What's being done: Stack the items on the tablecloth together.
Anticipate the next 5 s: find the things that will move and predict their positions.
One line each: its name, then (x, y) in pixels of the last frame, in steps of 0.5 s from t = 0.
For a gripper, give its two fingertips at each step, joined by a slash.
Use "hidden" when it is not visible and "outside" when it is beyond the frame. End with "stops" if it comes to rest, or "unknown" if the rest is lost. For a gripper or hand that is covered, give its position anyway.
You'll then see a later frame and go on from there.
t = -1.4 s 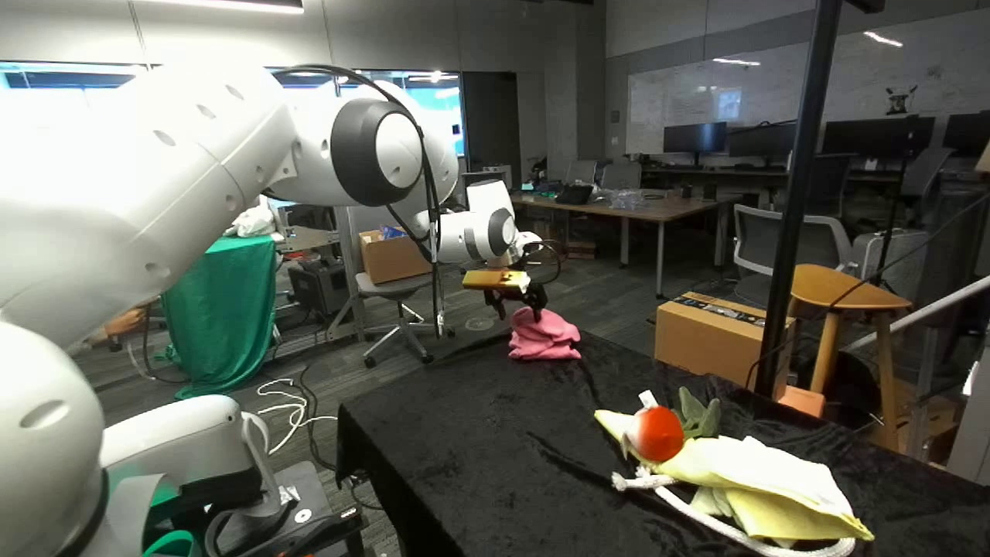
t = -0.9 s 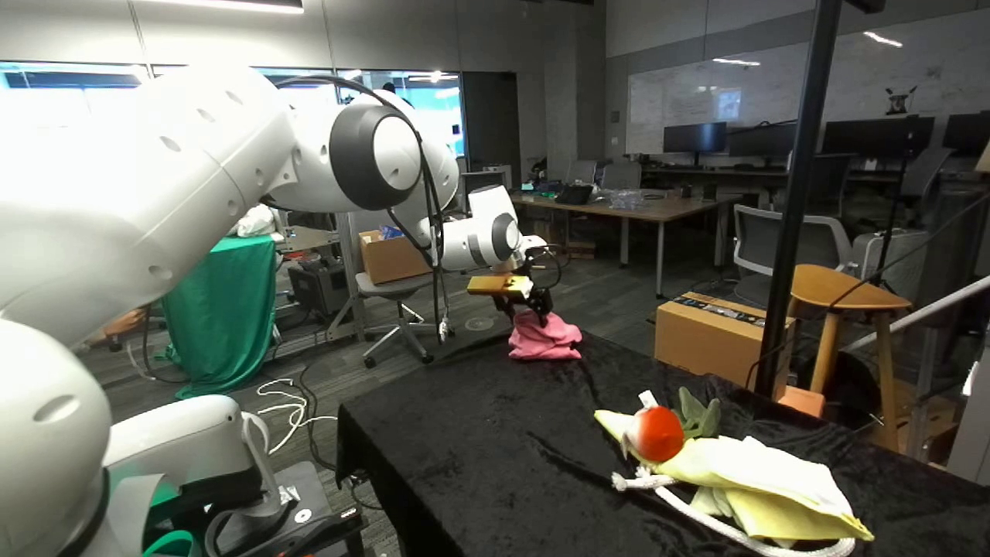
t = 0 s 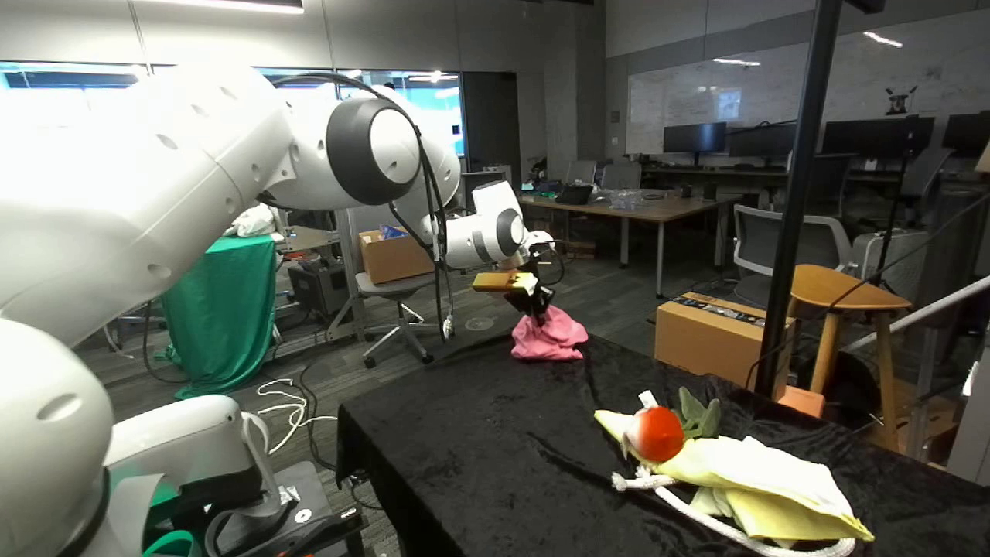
pink cloth: (548, 336) (557, 318) (602, 302) (668, 330) (697, 381) (699, 402) (697, 417) (690, 437) (676, 463) (668, 477) (668, 477)
gripper: (542, 322)/(539, 322) (553, 294)/(549, 294) (588, 269)/(584, 269) (642, 286)/(637, 285) (677, 349)/(672, 347) (678, 385)/(669, 379) (683, 385)/(652, 368) (687, 364)/(649, 346) (670, 341)/(632, 327) (613, 354)/(568, 338) (556, 341)/(507, 316)

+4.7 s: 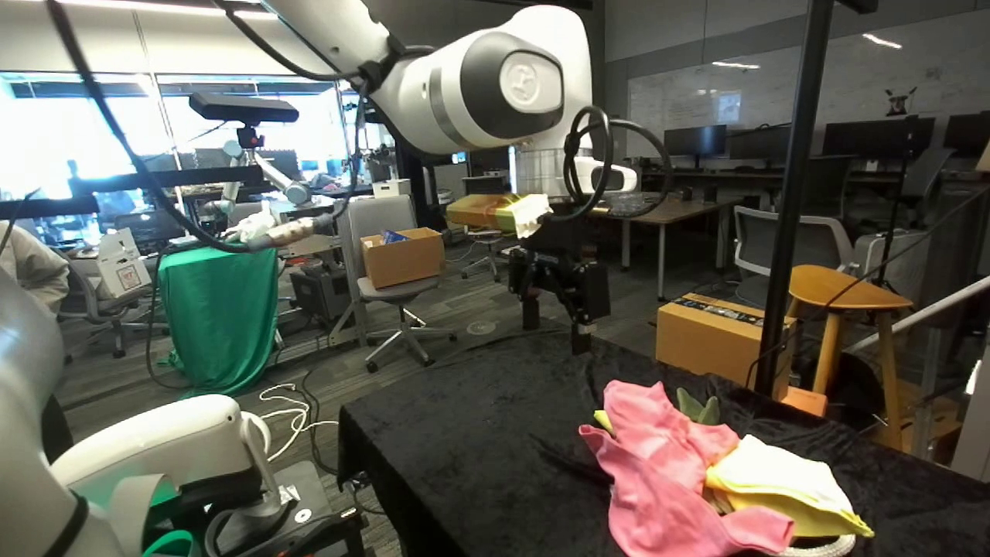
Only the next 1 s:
gripper: (584, 352)/(536, 331) (536, 328)/(485, 302) (516, 313)/(465, 284)

